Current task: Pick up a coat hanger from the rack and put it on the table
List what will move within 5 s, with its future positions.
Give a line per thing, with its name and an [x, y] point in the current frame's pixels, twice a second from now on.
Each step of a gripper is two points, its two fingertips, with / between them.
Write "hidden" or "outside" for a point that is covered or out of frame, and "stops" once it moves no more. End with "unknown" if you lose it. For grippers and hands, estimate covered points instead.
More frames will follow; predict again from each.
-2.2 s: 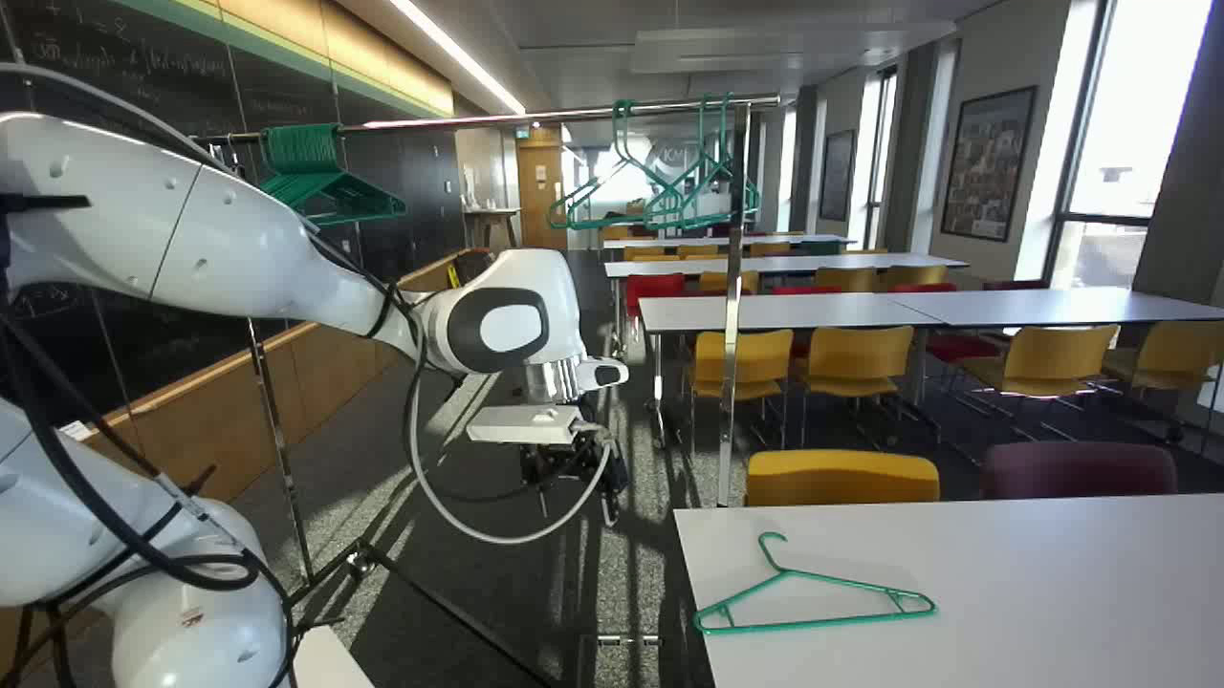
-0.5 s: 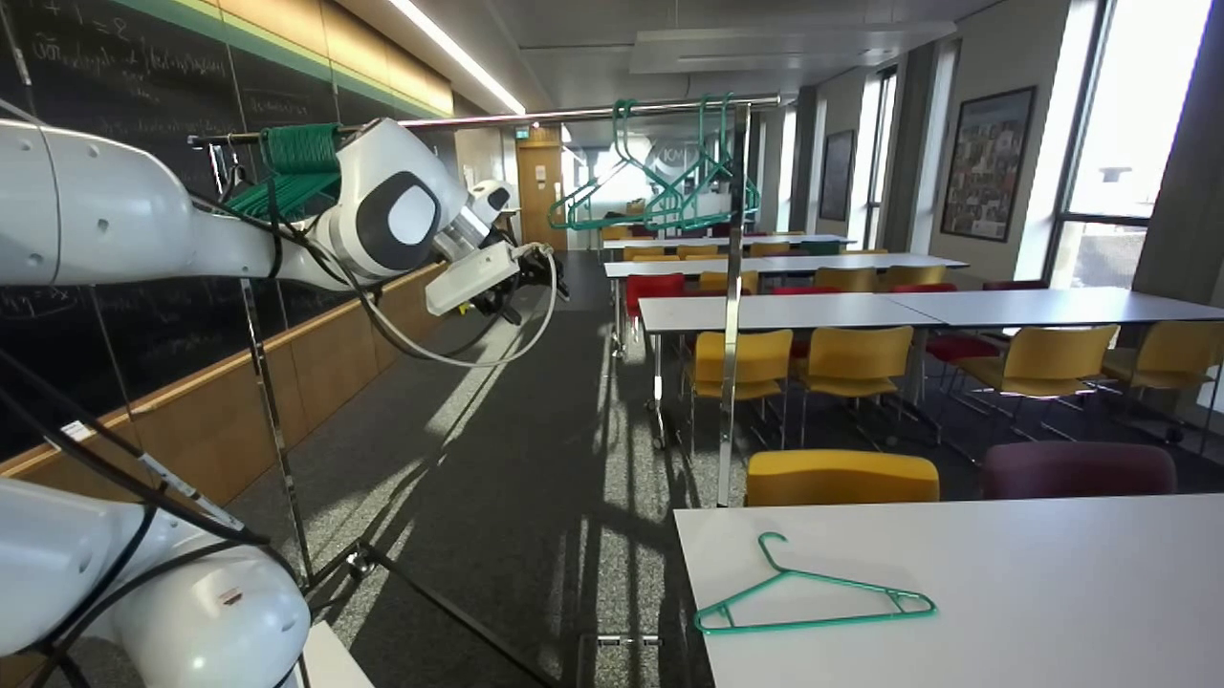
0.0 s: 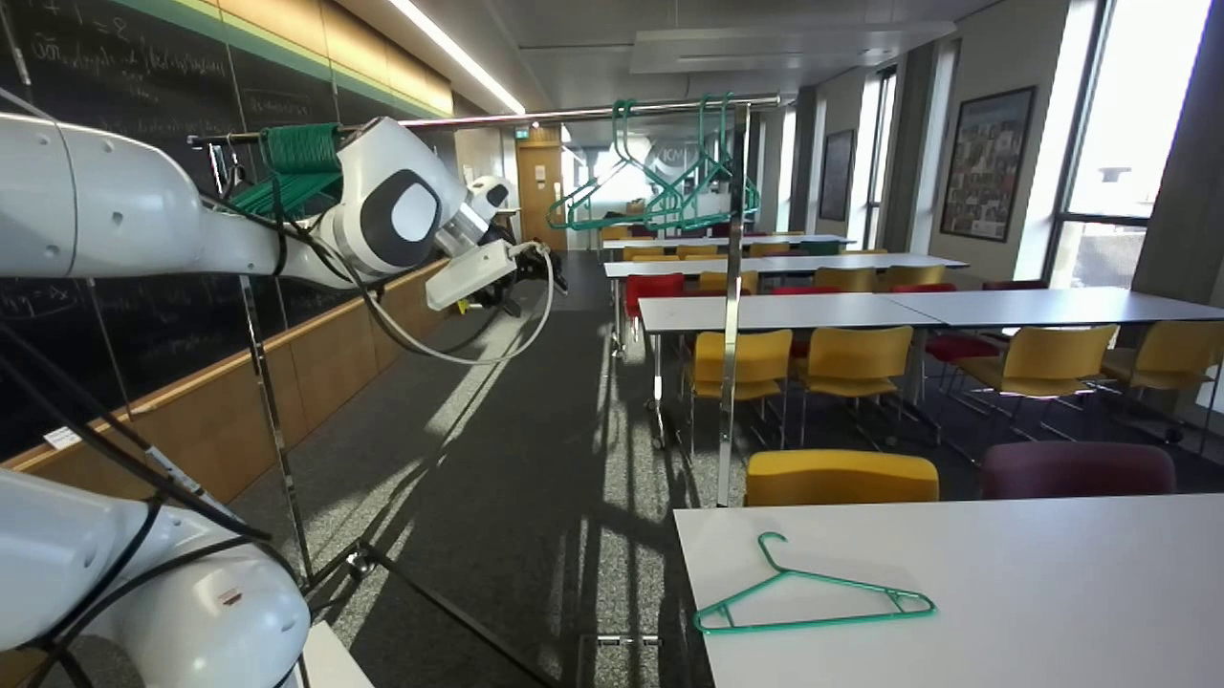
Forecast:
gripper: [566, 290]/[524, 312] [542, 230]/[503, 245] [546, 219]/[508, 232] [554, 209]/[516, 222] [560, 210]/[527, 218] [552, 215]/[541, 218] [547, 218]/[547, 218] [552, 217]/[540, 220] [559, 213]/[526, 221] [548, 211]/[510, 222] [520, 210]/[482, 223]

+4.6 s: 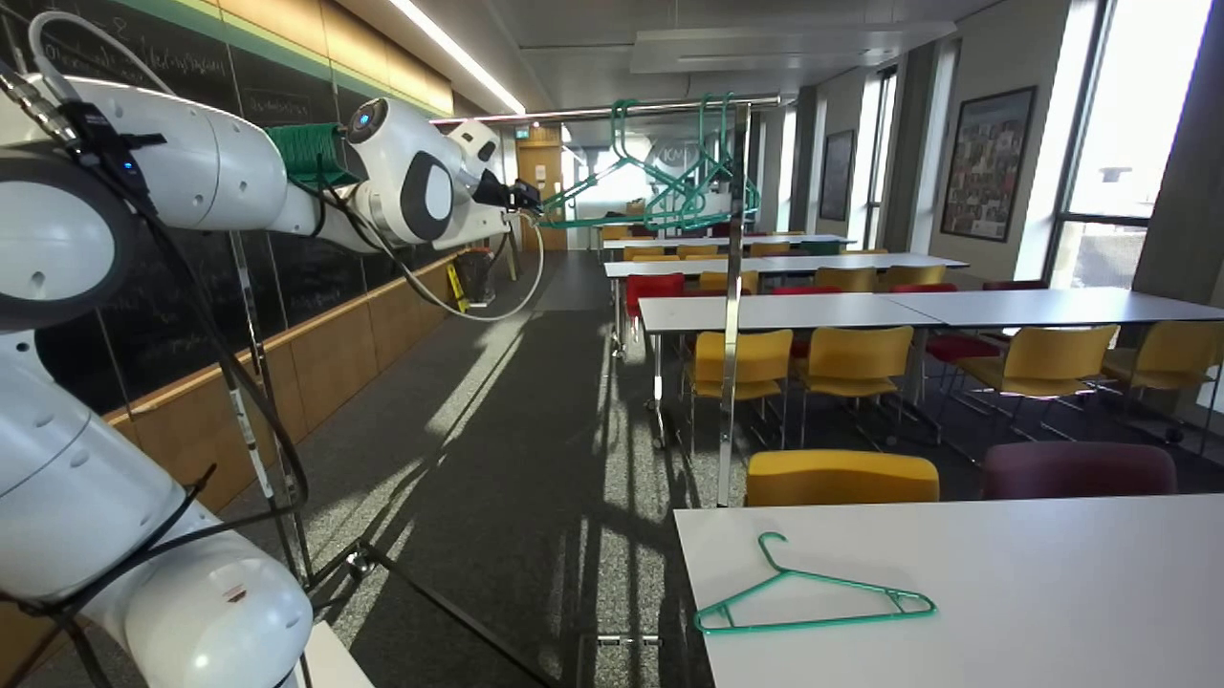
gripper: [541, 211]/[503, 222] [521, 209]/[483, 223] [565, 203]/[529, 220] [566, 213]/[533, 228] [547, 211]/[515, 226] [540, 205]/[510, 222] [534, 206]/[504, 223] [556, 208]/[525, 224] [565, 211]/[534, 227] [553, 207]/[522, 224] [536, 200]/[506, 220]

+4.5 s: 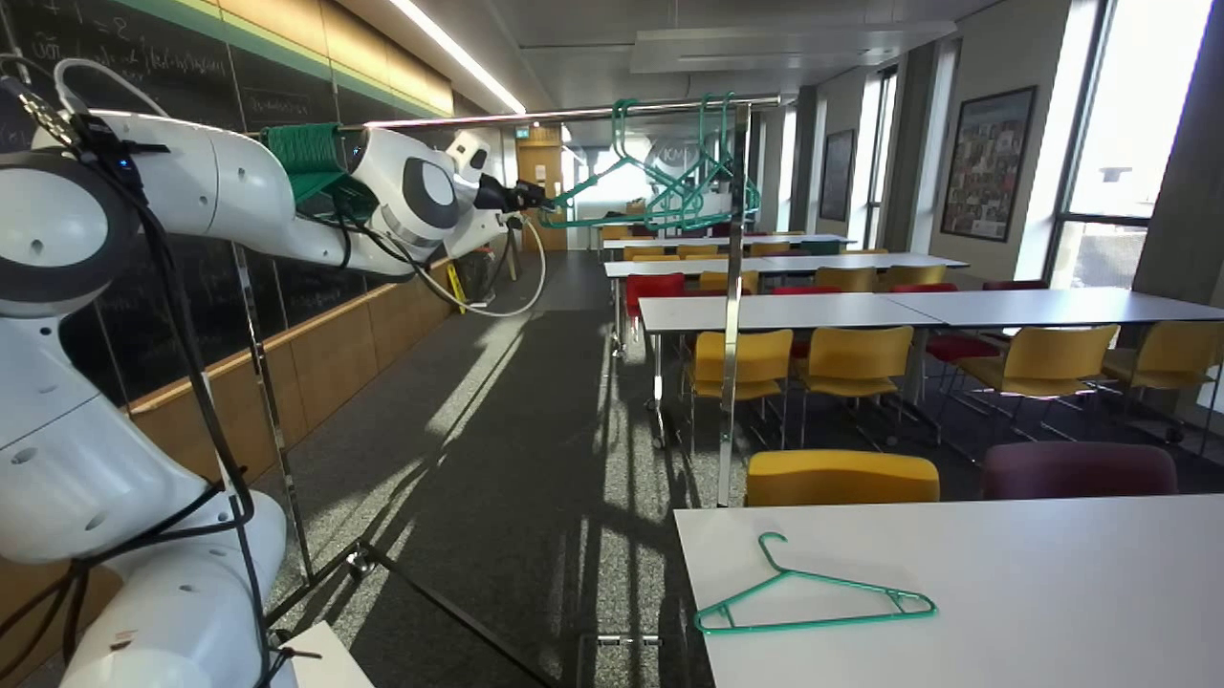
gripper: [553, 207]/[523, 224] [537, 201]/[507, 220] [534, 199]/[504, 220] [548, 210]/[517, 229] [556, 215]/[524, 232] [552, 221]/[536, 230] [550, 224]/[546, 226] [555, 212]/[537, 223] [564, 189]/[535, 210] [564, 196]/[550, 206] [558, 201]/[557, 202]

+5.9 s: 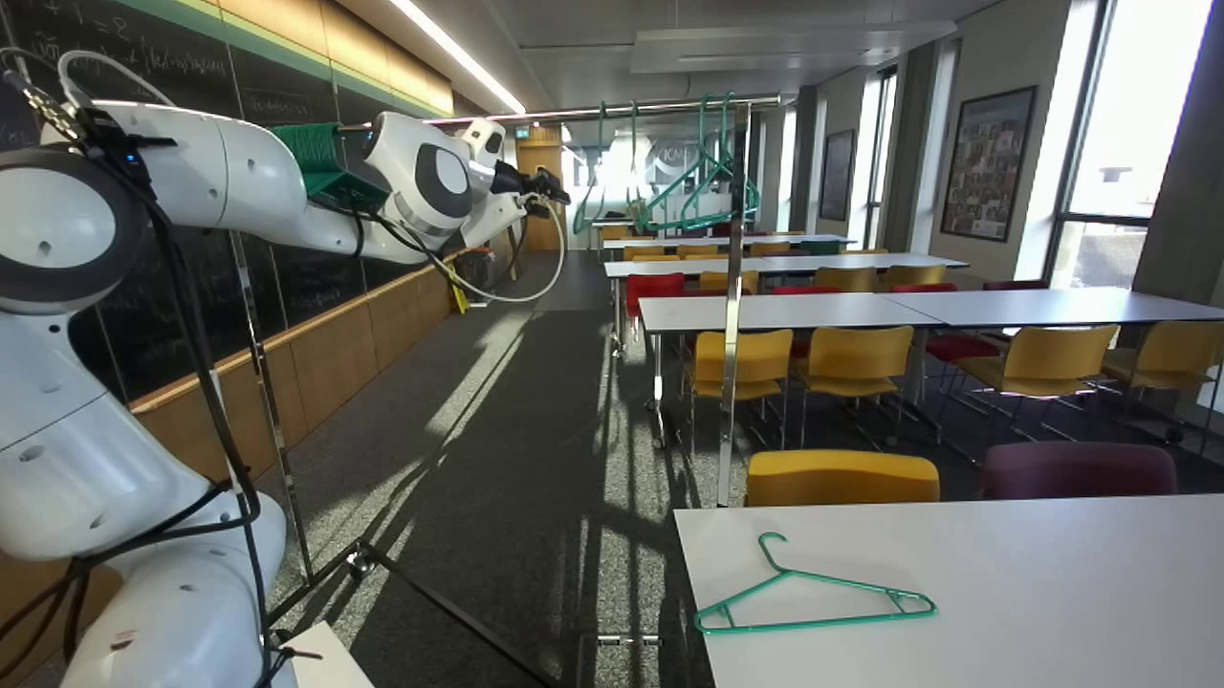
green plastic coat hanger: [593, 183] [602, 183] [608, 183] [606, 183] [599, 183] [592, 183] [581, 178] [540, 169] [490, 183] [515, 285] [563, 352]
gripper: [570, 200]/[550, 213] [575, 188]/[544, 210] [584, 178]/[552, 200] [610, 178]/[576, 200] [606, 202]/[579, 214] [586, 211]/[581, 213] [582, 202]/[579, 202] [551, 173]/[548, 174] [491, 209]/[489, 210] [499, 291]/[497, 292] [557, 382]/[554, 383]

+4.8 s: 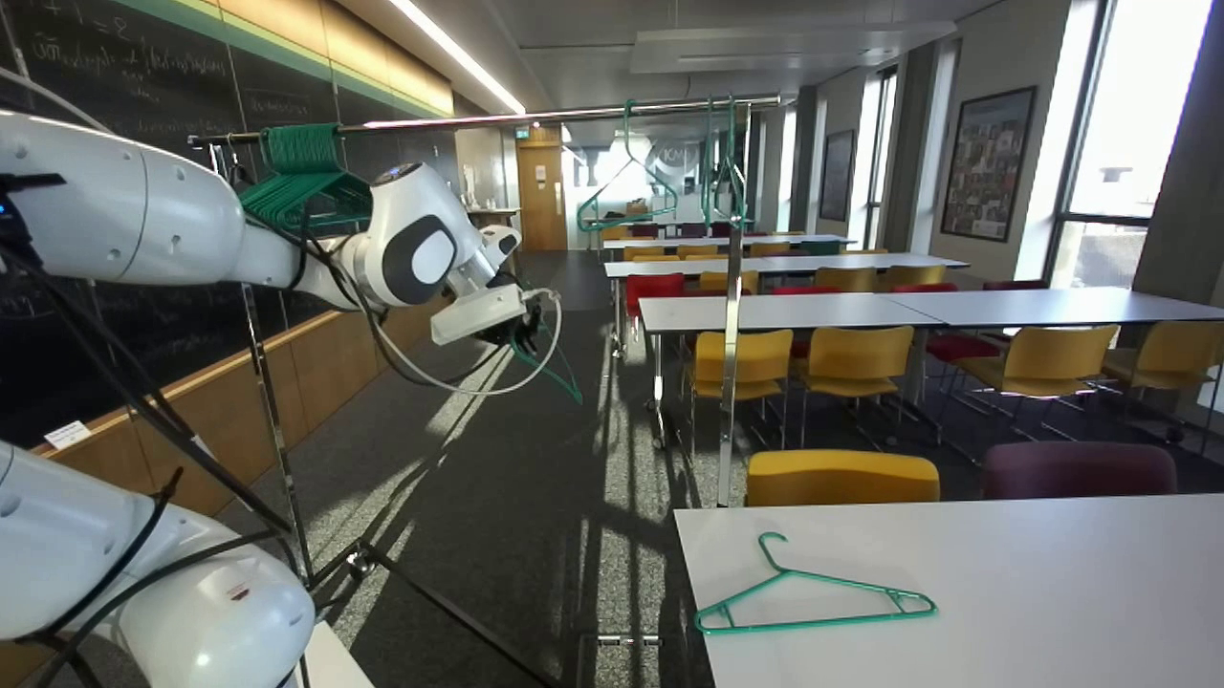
green plastic coat hanger: [530, 346] [613, 361] [695, 376] [778, 387] [820, 361] [777, 373] [751, 384] [750, 422] [750, 424] [759, 437] [785, 488]
gripper: [536, 352]/[534, 353] [578, 393]/[575, 394] [625, 373]/[623, 375] [717, 341]/[715, 345] [749, 342]/[748, 346] [695, 339]/[694, 343] [683, 379]/[682, 382] [690, 421]/[689, 423] [690, 422]/[688, 424] [690, 430]/[690, 432] [719, 485]/[718, 487]

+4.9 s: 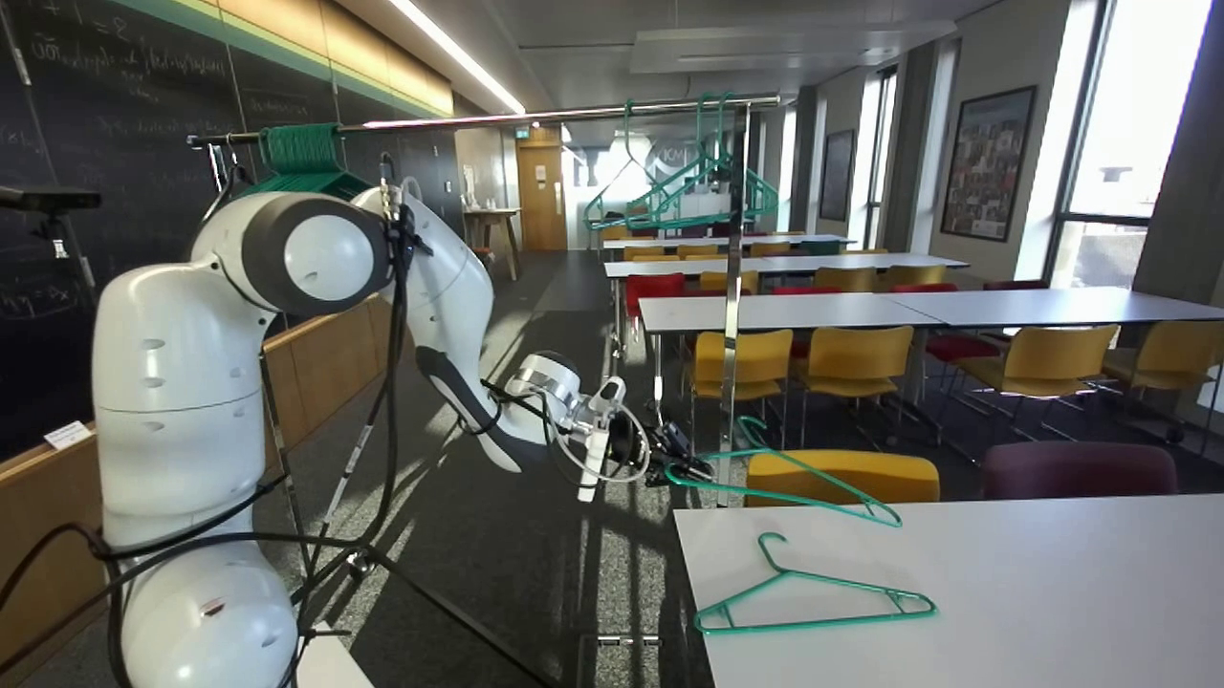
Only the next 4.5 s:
green plastic coat hanger: [778, 478] [804, 517] [830, 555] [858, 580] [870, 592] [864, 600] [848, 607] stops
gripper: [713, 474]/[712, 476] [735, 507]/[733, 509] [770, 547]/[768, 549] [792, 570]/[790, 572] [798, 581]/[792, 591] [788, 583]/[764, 613] [768, 565]/[727, 584] [753, 520]/[707, 529] [653, 477]/[610, 479] [615, 477]/[570, 472]

